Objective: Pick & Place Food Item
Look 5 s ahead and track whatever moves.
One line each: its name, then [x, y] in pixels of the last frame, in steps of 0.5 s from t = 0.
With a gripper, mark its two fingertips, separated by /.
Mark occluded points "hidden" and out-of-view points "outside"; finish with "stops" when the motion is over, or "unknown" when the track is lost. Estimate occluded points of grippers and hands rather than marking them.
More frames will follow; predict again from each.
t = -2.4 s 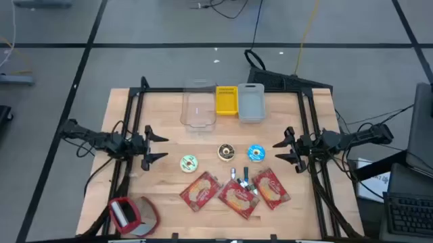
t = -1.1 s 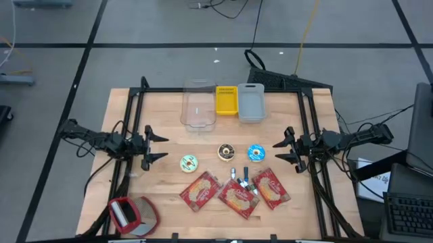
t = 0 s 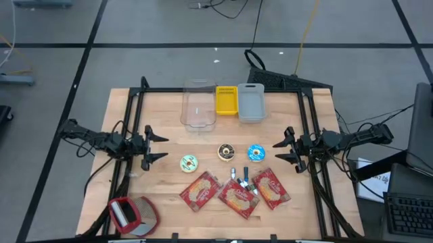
blue frosted donut: [256, 153] [256, 153] [256, 153] [256, 153] [256, 153] [256, 153] [256, 151] [248, 145] [237, 125] [229, 101] [225, 92]
robot's right gripper: [273, 158]/[271, 150] [273, 158]/[271, 150] [277, 154]/[274, 147] [272, 145]/[270, 138] [245, 156]/[249, 142] [256, 152]/[261, 142] [258, 150]/[262, 141] [249, 143]/[252, 138] [233, 127]/[233, 125] [231, 92]/[232, 90] [225, 84]/[226, 83]

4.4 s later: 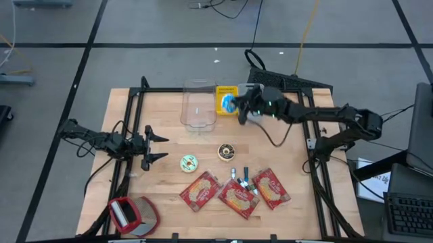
blue frosted donut: [229, 103] [226, 94] [223, 90] [225, 92] stops
robot's right gripper: [231, 98]/[232, 96] [225, 84]/[226, 82] [226, 88]/[227, 87] [227, 90]/[228, 89] [227, 91]/[228, 89] [227, 91]/[228, 90] [227, 92]/[229, 89] [227, 95]/[231, 90] [227, 95]/[232, 89] [223, 101]/[227, 95] [220, 117]/[223, 110]

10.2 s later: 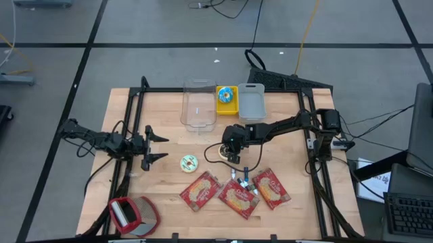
chocolate frosted donut: [226, 151] [225, 147] [225, 140] [225, 127] [224, 112] [224, 94] stops
robot's right gripper: [226, 148]/[227, 146] [224, 144]/[225, 142] [225, 137]/[225, 135] [226, 123]/[226, 121] [224, 108]/[225, 106] [225, 91]/[226, 90] [225, 89]/[226, 88] [227, 91]/[228, 90] stops

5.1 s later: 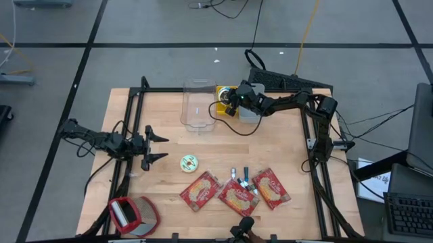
robot's right gripper: [227, 95]/[228, 93] [226, 95]/[228, 92] [226, 97]/[229, 91] [227, 98]/[230, 92] [226, 97]/[229, 91] [228, 97]/[233, 90] [229, 97]/[233, 90] [226, 96]/[231, 90] [226, 98]/[231, 91] [234, 104]/[239, 98] [246, 130]/[250, 122]

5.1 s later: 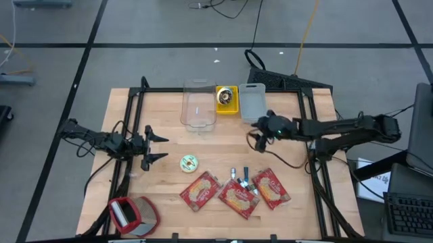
mint green frosted donut: [189, 163] [189, 163] [189, 163] [189, 163] [189, 163] [189, 163] [189, 163] [189, 163] [202, 158] [206, 147] [211, 136]
robot's left gripper: [169, 141]/[168, 154] [168, 139]/[166, 152] [166, 136]/[164, 147] [170, 137]/[169, 146] [179, 152]/[181, 161] [181, 153]/[187, 161] [179, 154]/[186, 162] [185, 158]/[187, 160] [200, 152]/[201, 154] [208, 132]/[209, 133] [209, 129]/[209, 130]
robot's right gripper: [247, 134]/[250, 127] [247, 146]/[249, 138] [247, 147]/[249, 139] [248, 147]/[249, 139] [248, 147]/[249, 139] [248, 147]/[249, 139] [248, 147]/[249, 139] [248, 147]/[249, 139] [247, 146]/[248, 138] [238, 143]/[239, 135] [223, 137]/[224, 127]

